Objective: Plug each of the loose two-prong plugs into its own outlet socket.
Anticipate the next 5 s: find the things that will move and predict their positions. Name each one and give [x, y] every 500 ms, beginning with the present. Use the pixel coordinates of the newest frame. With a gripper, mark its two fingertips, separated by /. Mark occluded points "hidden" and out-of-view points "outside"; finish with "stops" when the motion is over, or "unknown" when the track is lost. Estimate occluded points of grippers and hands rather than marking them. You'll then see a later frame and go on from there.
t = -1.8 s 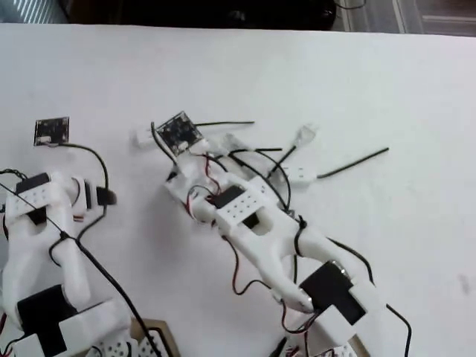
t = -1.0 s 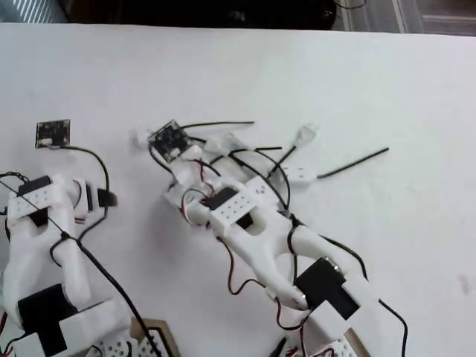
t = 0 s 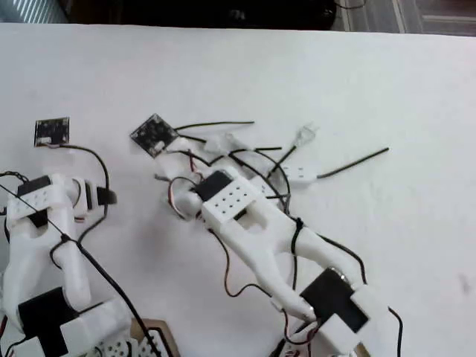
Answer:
white plug with black cord: [180, 184] [181, 184] [181, 184] [163, 171] [144, 158] [165, 87] [321, 48] [302, 69] [282, 90] stops
white socket with curved black cord: hidden [193, 188] [193, 188] [177, 178] [160, 168] [182, 98] hidden hidden [300, 89] stops
right gripper: [177, 195]/[198, 179] [190, 187]/[225, 149] [179, 173]/[195, 162] [167, 171]/[180, 160] [155, 170]/[164, 158] [176, 103]/[187, 91] [324, 51]/[337, 45] [312, 73]/[323, 62] [300, 94]/[308, 80] [306, 99]/[321, 84] [296, 121]/[321, 113]

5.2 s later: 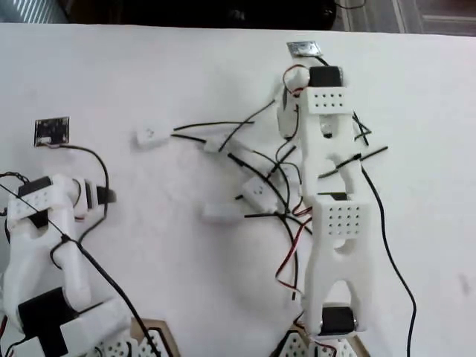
translucent two-prong plug with black cord: [303, 138] [303, 138] [302, 123] [300, 99] [318, 42] [357, 83] [338, 135] [321, 221] [321, 226] stops
right gripper: [287, 135]/[316, 132] [284, 143]/[311, 143] [292, 124]/[309, 123] [294, 95]/[306, 95] [318, 52]/[328, 45] [353, 86]/[360, 77] [343, 141]/[347, 130] [338, 225]/[346, 215] [350, 211]/[361, 196] [333, 214]/[353, 205] [312, 219]/[341, 219]

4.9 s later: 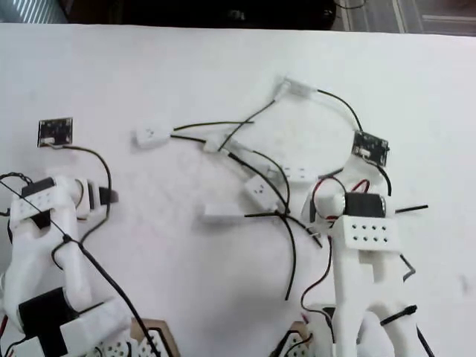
translucent two-prong plug with black cord: [321, 228] [321, 228] [321, 228] [319, 226] [315, 226] [312, 225] [333, 217] [355, 220] [352, 226] [346, 231] [343, 228]
right gripper: [313, 219]/[342, 217] [309, 217]/[338, 227] [314, 227]/[335, 238] [315, 221]/[330, 234] [310, 218]/[323, 232] [308, 218]/[319, 230] [328, 213]/[340, 218] [348, 219]/[360, 216] [345, 223]/[357, 220] [340, 228]/[352, 225] [335, 227]/[349, 224]

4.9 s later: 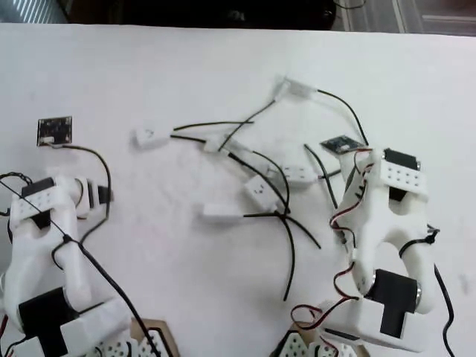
right gripper: [335, 226]/[349, 224] [331, 231]/[350, 225] [326, 238]/[347, 231] [331, 230]/[352, 224] [325, 235]/[347, 227] [326, 235]/[347, 228] [331, 230]/[351, 226] [335, 226]/[353, 225] [333, 227]/[350, 226] [327, 230]/[346, 228] [331, 232]/[347, 229]

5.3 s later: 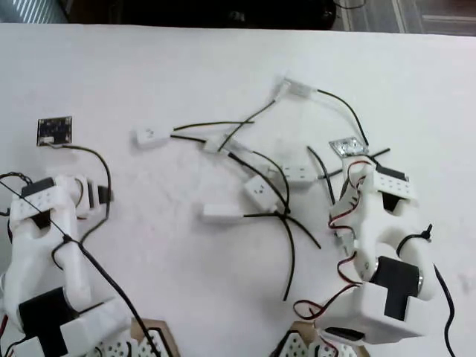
translucent two-prong plug with black cord: [343, 234] [344, 241] [345, 247] [342, 247] [340, 247] [338, 250] [337, 251] [342, 243] [340, 228] [281, 203] [234, 196]
left gripper: [113, 196]/[111, 193] [113, 196]/[111, 193] [113, 196]/[111, 193] [113, 196]/[111, 193] [113, 196]/[111, 193] [113, 196]/[111, 193] [113, 196]/[111, 193] [115, 196]/[113, 193] [120, 193]/[118, 190] [141, 177]/[139, 174] [179, 171]/[176, 170]
right gripper: [334, 232]/[350, 229] [336, 237]/[352, 235] [338, 242]/[353, 240] [333, 246]/[348, 242] [331, 247]/[345, 243] [330, 250]/[344, 245] [329, 252]/[343, 248] [334, 243]/[348, 239] [331, 229]/[345, 225] [273, 204]/[287, 199] [225, 194]/[239, 188]

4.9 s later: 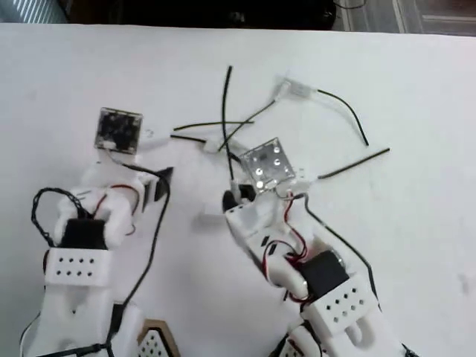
translucent two-prong plug with black cord: [237, 195] [216, 205] [227, 208] [264, 190] [311, 167] [320, 163] stops
left gripper: [173, 170]/[170, 168] [213, 184]/[210, 182] [195, 184]/[192, 183] [160, 179]/[157, 176] [206, 187]/[204, 184] [222, 209]/[221, 204] [223, 205]/[222, 200] [223, 193]/[221, 189] [225, 205]/[224, 201] [228, 230]/[228, 225] [224, 214]/[225, 210]
right gripper: [228, 193]/[243, 187] [201, 202]/[216, 193] [206, 199]/[218, 193] [250, 183]/[262, 180] [303, 156]/[316, 159] [314, 150]/[326, 155] stops

